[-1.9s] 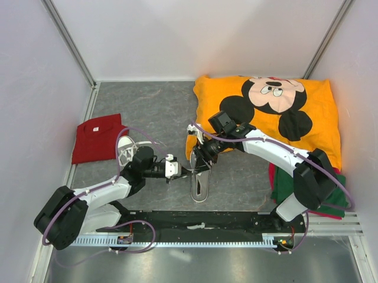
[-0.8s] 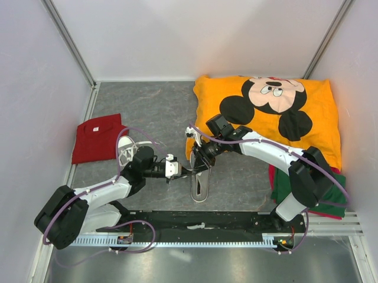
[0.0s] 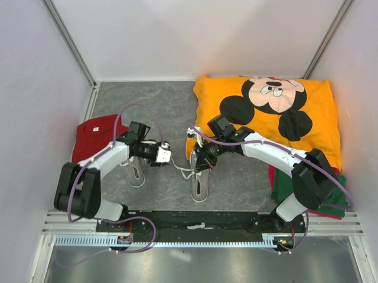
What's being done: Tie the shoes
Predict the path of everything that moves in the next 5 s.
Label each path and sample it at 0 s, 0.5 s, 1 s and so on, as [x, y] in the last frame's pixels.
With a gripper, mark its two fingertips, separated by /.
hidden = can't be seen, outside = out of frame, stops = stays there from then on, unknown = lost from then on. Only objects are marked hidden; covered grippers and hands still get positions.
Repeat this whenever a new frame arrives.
white shoelace: [190, 172] [191, 172] [190, 170] [192, 172] [199, 173] [204, 176] [203, 176] stops
robot's left gripper: [173, 153]/[170, 164] [176, 158]/[172, 168] [168, 162]/[168, 162] [177, 179]/[177, 179] [205, 192]/[205, 192] [219, 180]/[217, 190] [190, 168]/[192, 180] [179, 168]/[181, 172] [180, 170]/[183, 174] [185, 173]/[186, 174] [192, 173]/[192, 173]

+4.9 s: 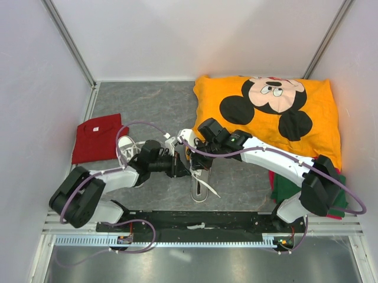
robot's left gripper: [191, 173]/[191, 173] [190, 168]/[192, 169] [172, 158]/[177, 159] [174, 158]/[176, 161] [174, 159]/[176, 163] [174, 158]/[176, 162] [174, 162]/[176, 166] [185, 169]/[187, 179] [191, 167]/[195, 177] [190, 168]/[195, 174] [190, 168]/[194, 173]
robot's right gripper: [192, 168]/[192, 168] [189, 175]/[189, 175] [188, 179]/[191, 170] [199, 179]/[201, 172] [202, 184]/[203, 178] [201, 183]/[201, 182] [201, 178]/[201, 178] [198, 174]/[198, 174] [194, 170]/[194, 170] stops

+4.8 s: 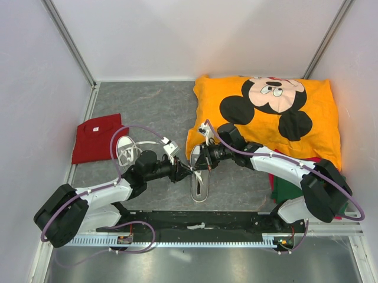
robot's right gripper: [193, 169]/[193, 169] [195, 168]/[195, 168] [195, 169]/[195, 169] [194, 168]/[194, 168] [194, 168]/[194, 168] [194, 168]/[194, 168] [195, 166]/[195, 166] [198, 170]/[202, 166] [196, 171]/[198, 164] [194, 174]/[196, 166] [194, 170]/[194, 170]

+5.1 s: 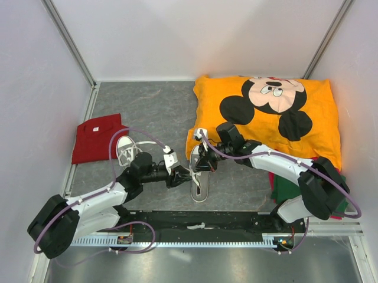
robot's left gripper: [190, 172]/[192, 178] [191, 170]/[193, 175] [194, 170]/[195, 172] [193, 171]/[193, 171] [193, 173]/[193, 173] [192, 174]/[192, 174] [192, 174]/[192, 174] [192, 173]/[192, 173] [192, 173]/[192, 173] [195, 172]/[195, 172] [197, 169]/[197, 169]
robot's right gripper: [194, 170]/[194, 170] [193, 169]/[193, 169] [194, 169]/[194, 169] [194, 168]/[194, 168] [197, 164]/[200, 159] [197, 169]/[198, 165] [195, 168]/[196, 165] [196, 169]/[196, 169] [195, 165]/[195, 165] stops

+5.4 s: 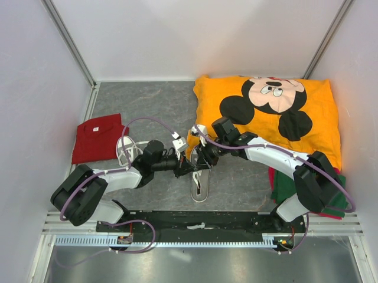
robot's left gripper: [197, 169]/[197, 169] [197, 169]/[197, 169] [198, 170]/[198, 170] [198, 170]/[198, 170] [198, 171]/[198, 171] [194, 169]/[196, 175] [189, 170]/[190, 175] [180, 165]/[182, 172] [178, 164]/[180, 171] [177, 161]/[180, 174] [181, 164]/[182, 178]
robot's right gripper: [195, 169]/[197, 165] [202, 160]/[204, 158] [201, 164]/[203, 161] [198, 168]/[199, 165] [199, 166]/[199, 166] [201, 166]/[201, 166] [201, 168]/[203, 164] [205, 171]/[204, 161] [201, 172]/[198, 162] [198, 171]/[197, 169] [199, 169]/[199, 169]

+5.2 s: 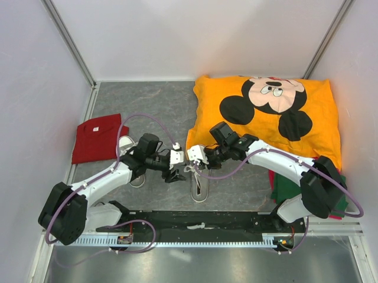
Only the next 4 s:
robot's left gripper: [186, 165]/[186, 178] [191, 168]/[191, 168] [186, 168]/[186, 168] [185, 169]/[185, 169] [184, 161]/[184, 169] [188, 165]/[186, 178] [179, 156]/[180, 170] [186, 167]/[185, 179] [192, 171]/[190, 180]
robot's right gripper: [199, 168]/[199, 168] [200, 169]/[200, 169] [208, 174]/[208, 174] [212, 175]/[212, 175] [212, 175]/[212, 175] [212, 178]/[211, 172] [210, 171]/[209, 166] [205, 172]/[204, 168] [203, 174]/[202, 170]

